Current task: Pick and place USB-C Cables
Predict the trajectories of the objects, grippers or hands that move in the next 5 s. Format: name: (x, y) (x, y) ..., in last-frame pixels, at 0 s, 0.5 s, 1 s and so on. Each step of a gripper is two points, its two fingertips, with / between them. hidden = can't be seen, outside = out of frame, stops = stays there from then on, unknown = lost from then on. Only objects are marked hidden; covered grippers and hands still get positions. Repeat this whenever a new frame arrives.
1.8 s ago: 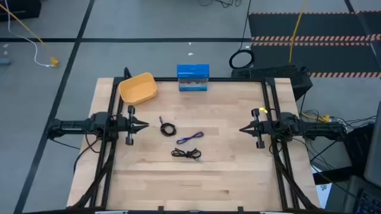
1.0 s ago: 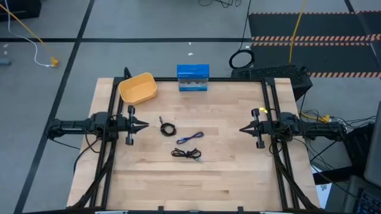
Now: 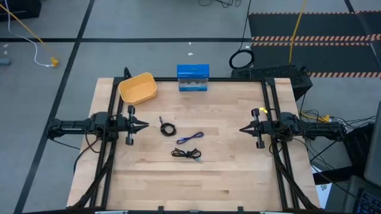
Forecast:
robot's left gripper: (149, 124)/(149, 126) (149, 124)/(149, 126) (149, 125)/(149, 126) (149, 124)/(149, 126) (149, 125)/(149, 126) (149, 124)/(149, 126) (149, 124)/(149, 126) (148, 124)/(148, 125) (135, 116)/(135, 118) (124, 101)/(123, 103) (119, 90)/(118, 92)
robot's right gripper: (239, 132)/(239, 132) (239, 132)/(239, 132) (239, 132)/(239, 132) (240, 130)/(240, 130) (249, 120)/(249, 120) (251, 107)/(251, 107) (250, 101)/(250, 101) stops

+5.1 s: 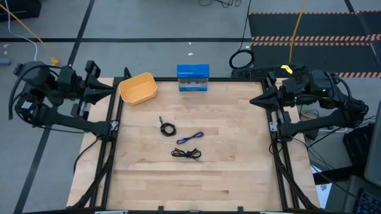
robot's left gripper: (117, 89)/(117, 91) (119, 89)/(118, 91) (127, 93)/(127, 95) (133, 95)/(133, 97) (141, 97)/(141, 99) (142, 97)/(142, 99) (143, 98)/(143, 100) (150, 102)/(149, 103) (154, 103)/(154, 105) (158, 105)/(158, 107) (160, 113)/(160, 115)
robot's right gripper: (249, 102)/(249, 102) (243, 101)/(243, 101) (222, 94)/(222, 94) (218, 101)/(218, 101) (229, 111)/(229, 111) (221, 118)/(221, 118) (203, 135)/(203, 135) (194, 149)/(194, 148) (192, 157)/(192, 150) (194, 156)/(193, 150) (195, 152)/(195, 152)

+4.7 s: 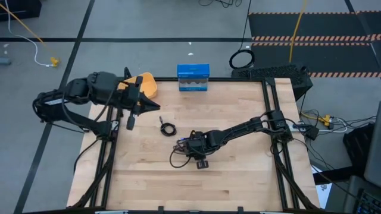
black bundled cable: (187, 152) (195, 149) (203, 146) (210, 142) (215, 137) (221, 132) (223, 131) (217, 131) (208, 130) (199, 130) (195, 132)
robot's left gripper: (160, 107)/(160, 109) (159, 118)/(158, 120) (157, 126)/(157, 128) (159, 125)/(158, 127) (162, 123)/(162, 125) (174, 128)/(174, 129) (168, 126)/(168, 127) (167, 126)/(167, 127) (166, 127)/(166, 130) (177, 127)/(175, 134) (190, 128)/(188, 139)
robot's right gripper: (194, 155)/(193, 151) (196, 153)/(196, 152) (206, 149)/(206, 149) (222, 140)/(222, 140) (229, 136)/(229, 136) (229, 135)/(229, 135) (228, 136)/(228, 135) (227, 135)/(227, 135) (211, 135)/(211, 135) (201, 135)/(201, 135) (194, 139)/(194, 138)

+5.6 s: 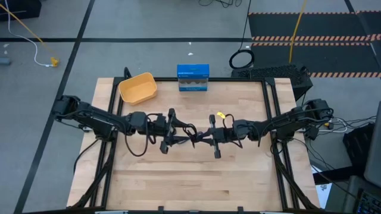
black bundled cable: (190, 134) (190, 134) (190, 134) (190, 135) (188, 135) (178, 133) (161, 132) (152, 126) (143, 119) (142, 100) (134, 90)
robot's left gripper: (191, 127)/(189, 139) (195, 129)/(193, 141) (194, 132)/(193, 138) (193, 136)/(193, 136) (193, 135)/(193, 136) (182, 134)/(182, 135) (165, 133)/(165, 134) (156, 122)/(156, 123) (148, 117)/(148, 118) (149, 93)/(149, 94) (147, 81)/(148, 81)
robot's right gripper: (194, 138)/(194, 138) (194, 138)/(194, 138) (194, 138)/(194, 138) (194, 138)/(194, 138) (194, 140)/(194, 135) (200, 140)/(199, 133) (212, 138)/(211, 130) (216, 132)/(216, 124) stops

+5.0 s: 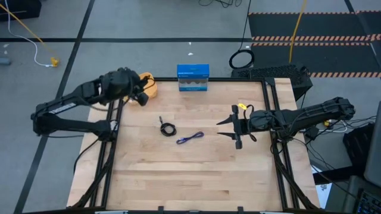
robot's left gripper: (147, 81)/(148, 81) (139, 85)/(139, 85) (133, 83)/(134, 84) (139, 82)/(139, 83) (143, 81)/(144, 82) (144, 86)/(145, 86) (142, 88)/(142, 89) (142, 88)/(144, 89) (141, 83)/(145, 88) (136, 82)/(140, 87) (127, 82)/(131, 87)

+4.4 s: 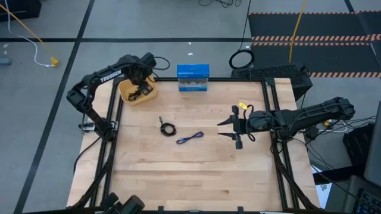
robot's left gripper: (137, 83)/(141, 87) (130, 80)/(134, 86) (125, 86)/(129, 91) (134, 101)/(136, 108) (137, 128)/(137, 129) (140, 122)/(140, 122) (149, 127)/(149, 127) (158, 128)/(158, 128) (163, 124)/(163, 125) (164, 128)/(163, 132) (165, 126)/(164, 132)
robot's right gripper: (218, 133)/(217, 126) (218, 133)/(217, 126) (217, 133)/(217, 125) (217, 133)/(217, 125) (217, 133)/(217, 125) (216, 132)/(216, 124) (216, 127)/(216, 124) stops

